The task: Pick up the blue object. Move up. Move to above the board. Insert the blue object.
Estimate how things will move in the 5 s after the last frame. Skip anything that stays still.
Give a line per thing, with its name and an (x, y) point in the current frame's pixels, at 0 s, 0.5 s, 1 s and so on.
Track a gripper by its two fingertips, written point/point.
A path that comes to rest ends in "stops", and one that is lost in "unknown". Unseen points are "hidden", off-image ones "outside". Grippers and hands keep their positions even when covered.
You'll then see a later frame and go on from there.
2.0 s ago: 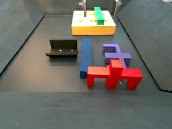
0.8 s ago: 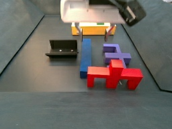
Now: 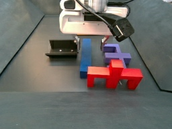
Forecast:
long blue bar: (86, 59) (86, 59) (86, 59) (86, 59) (88, 59) (91, 58) (92, 58) (93, 57) (95, 42) (98, 28) (101, 2)
gripper: (79, 48)/(100, 49) (78, 51)/(98, 52) (79, 53)/(99, 54) (80, 54)/(99, 54) (80, 55)/(100, 55) (87, 55)/(95, 55) (87, 55)/(96, 55) (88, 54)/(97, 54) (90, 48)/(99, 49) (91, 23)/(103, 24) outside

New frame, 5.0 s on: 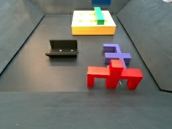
long blue bar: (101, 2) hidden hidden hidden hidden (91, 1) (90, 4) (88, 8) (87, 14) (87, 15) (87, 16)
gripper: outside outside outside outside outside outside outside (84, 7)/(90, 7) (83, 13)/(89, 14) stops

